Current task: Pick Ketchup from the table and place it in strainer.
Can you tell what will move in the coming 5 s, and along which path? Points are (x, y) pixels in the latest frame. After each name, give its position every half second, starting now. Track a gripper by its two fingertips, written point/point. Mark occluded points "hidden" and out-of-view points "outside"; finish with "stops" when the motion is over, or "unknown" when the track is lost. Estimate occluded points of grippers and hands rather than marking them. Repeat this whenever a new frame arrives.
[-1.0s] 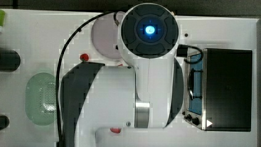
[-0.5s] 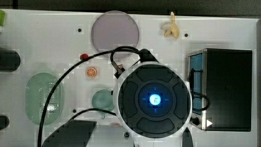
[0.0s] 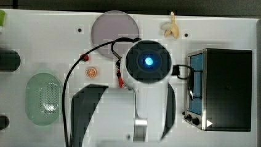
red ketchup bottle: (123, 82) hidden hidden (123, 82) (124, 81) (125, 79) (126, 79) (125, 79) (109, 76) (73, 88) (44, 94)
gripper: (146, 86)/(126, 70) (142, 84)/(120, 82) (139, 84)/(119, 86) (138, 87)/(120, 90) (135, 88)/(118, 91) (133, 89)/(122, 91) (133, 91)/(121, 93) (136, 93)/(121, 96) (112, 89)/(96, 91) (69, 102)/(55, 104) (45, 106)/(30, 106)

